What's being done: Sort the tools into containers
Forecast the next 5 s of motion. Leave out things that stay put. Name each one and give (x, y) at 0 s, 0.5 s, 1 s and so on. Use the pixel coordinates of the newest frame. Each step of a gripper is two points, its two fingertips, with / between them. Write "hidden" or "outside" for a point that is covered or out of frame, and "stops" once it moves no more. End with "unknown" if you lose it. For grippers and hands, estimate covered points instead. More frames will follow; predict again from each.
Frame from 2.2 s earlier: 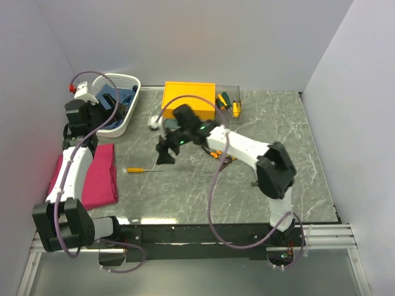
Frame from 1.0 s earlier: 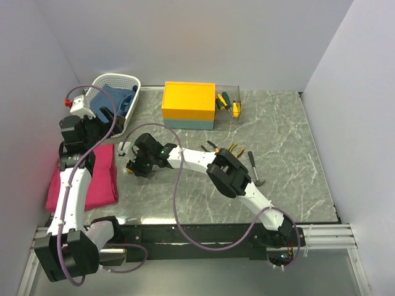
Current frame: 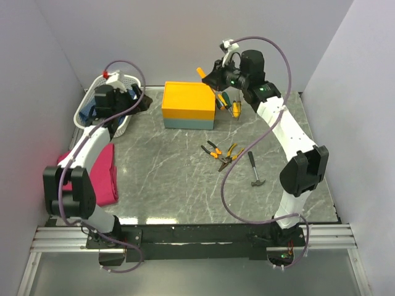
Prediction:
orange-handled screwdriver: (209, 83) (219, 95) (226, 104) (224, 104) (220, 105) hidden hidden hidden hidden hidden hidden
yellow and teal drawer box: (188, 105) (188, 105) (188, 105) (188, 105) (188, 106) (186, 106) (180, 106) (180, 106) (180, 106) (181, 107) (189, 109)
robot's left gripper: (135, 103)/(151, 100) (137, 108)/(153, 105) (139, 106)/(155, 104) (148, 96)/(148, 96) (161, 100)/(161, 100) (162, 112)/(162, 112) (141, 107)/(142, 107) (149, 84)/(150, 84) (168, 95)/(168, 95) (168, 96)/(169, 96) (169, 102)/(169, 102)
robot's right gripper: (203, 80)/(204, 79) (220, 93)/(221, 93) (221, 90)/(230, 88) (251, 89)/(251, 89) (230, 100)/(230, 100) (214, 109)/(214, 109) (206, 120)/(210, 119) (212, 114)/(221, 116) (206, 116)/(214, 119) (207, 114)/(216, 117) (220, 118)/(229, 120)

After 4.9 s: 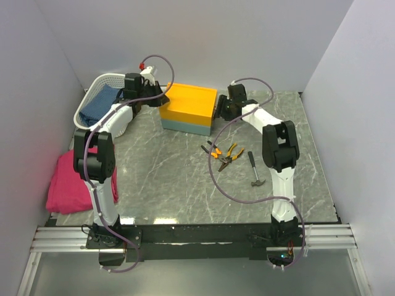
clear drawer of the teal tier: hidden (207, 119) (220, 121) (229, 123) stops
orange and black pliers: (214, 152) (214, 152) (214, 152) (214, 152) (214, 152) (214, 152) (214, 152) (213, 154) (219, 137) (228, 120) (229, 121)
robot's left gripper: (169, 100)/(169, 100) (172, 99)/(172, 99) (174, 98)/(174, 98) (166, 87)/(173, 88) (136, 74)/(149, 73) (115, 97)/(131, 96) (110, 100)/(125, 99) (112, 102)/(126, 101) (117, 103)/(131, 101) stops
robot's right gripper: (216, 117)/(226, 119) (226, 119)/(237, 121) (240, 124)/(252, 125) (249, 118)/(262, 119) (216, 122)/(229, 113) (209, 154)/(220, 142) (214, 159)/(224, 147) (217, 161)/(218, 161) (228, 142)/(231, 139) (235, 125)/(239, 123) (232, 128)/(239, 126)

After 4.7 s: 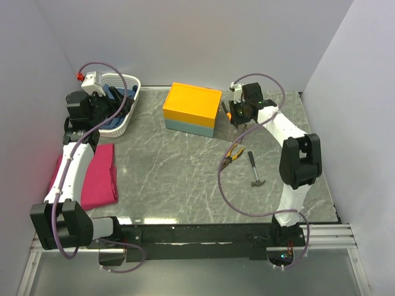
orange and black pliers: (231, 113) (228, 126) (228, 126) (228, 126) (228, 126) (228, 126) (228, 126) (228, 126) (228, 126) (228, 126) (231, 125)
yellow needle-nose pliers: (231, 157) (231, 157) (231, 157) (231, 157) (227, 163) (234, 138) (235, 112) (233, 117) (231, 126) (231, 126) (234, 124)
robot's left gripper: (119, 101)/(133, 99) (119, 100)/(133, 99) (124, 102)/(137, 100) (124, 102)/(138, 100) (124, 102)/(138, 101) (126, 101)/(139, 100) (127, 102)/(140, 102) (127, 100)/(140, 100) (137, 105)/(150, 105) (142, 99)/(155, 99) (157, 106)/(169, 107)
robot's right gripper: (233, 122)/(236, 121) (230, 127)/(241, 123) (232, 154)/(235, 144) (237, 163)/(235, 153) (233, 163)/(233, 163) (232, 142)/(232, 142) (232, 117)/(232, 116) (229, 122)/(232, 122) (246, 115)/(246, 115) (250, 114)/(250, 114) (250, 116)/(250, 116)

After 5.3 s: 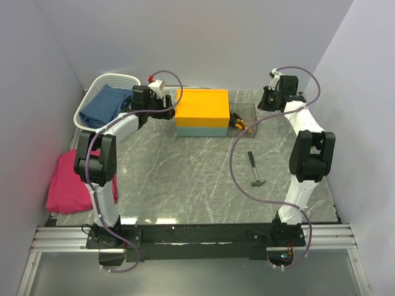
small black-handled hammer: (255, 170) (255, 170) (255, 170) (255, 170) (255, 170) (255, 170) (255, 167) (251, 137) (223, 91) (205, 100) (197, 104)
robot's left gripper: (163, 111)/(176, 113) (163, 111)/(176, 114) (163, 108)/(175, 111) (163, 110)/(174, 113) (152, 119)/(168, 121) (128, 127)/(148, 126) (129, 127)/(148, 126) (132, 124)/(151, 123) (136, 122)/(154, 122) (133, 128)/(151, 127) (128, 129)/(147, 128)
robot's right gripper: (259, 107)/(259, 107) (257, 118)/(257, 118) (229, 121)/(229, 121) (224, 133)/(225, 133) (225, 132)/(228, 132) (248, 160)/(259, 157) (255, 175)/(261, 173) (254, 141)/(254, 141) (223, 95)/(223, 95) (208, 99)/(208, 99) (201, 103)/(201, 103)

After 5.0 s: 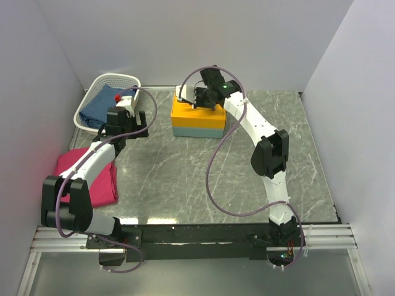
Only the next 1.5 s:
robot's left gripper: (128, 129)/(147, 128) (129, 129)/(148, 128) (125, 107)/(145, 108) (124, 109)/(144, 108)
robot's right gripper: (201, 104)/(201, 103) (202, 108)/(206, 91) (232, 99)/(251, 88) (256, 135)/(277, 134)

